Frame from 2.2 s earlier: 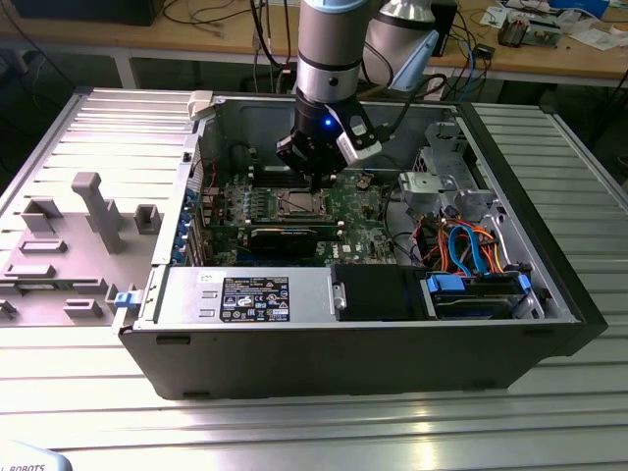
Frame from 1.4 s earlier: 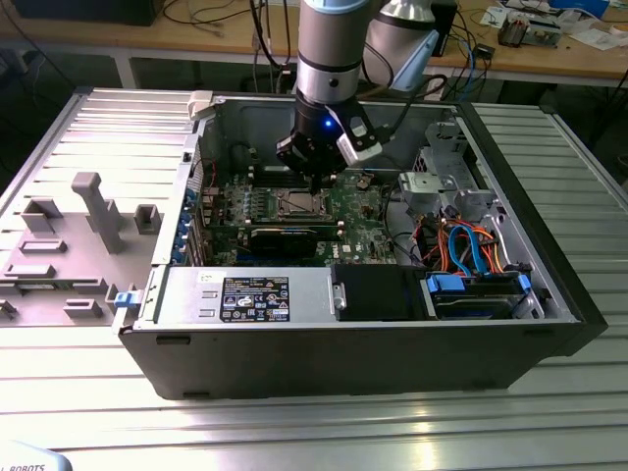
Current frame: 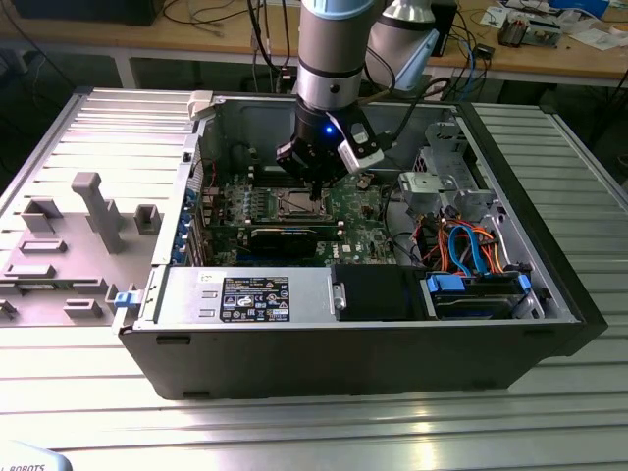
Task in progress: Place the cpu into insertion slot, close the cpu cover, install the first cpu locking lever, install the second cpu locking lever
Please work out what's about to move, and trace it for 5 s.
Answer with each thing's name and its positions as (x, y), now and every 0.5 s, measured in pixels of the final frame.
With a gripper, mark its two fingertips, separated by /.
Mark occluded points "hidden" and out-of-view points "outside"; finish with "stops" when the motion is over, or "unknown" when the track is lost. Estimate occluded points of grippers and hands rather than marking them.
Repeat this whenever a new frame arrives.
gripper: (316, 196)/(316, 196) (316, 196)/(316, 196) (314, 201)/(314, 201) (313, 204)/(313, 204) (310, 208)/(310, 208) (303, 208)/(303, 208) (297, 208)/(297, 208) (293, 210)/(293, 210) (287, 213)/(287, 213) (285, 216)/(285, 216) (282, 217)/(282, 217)

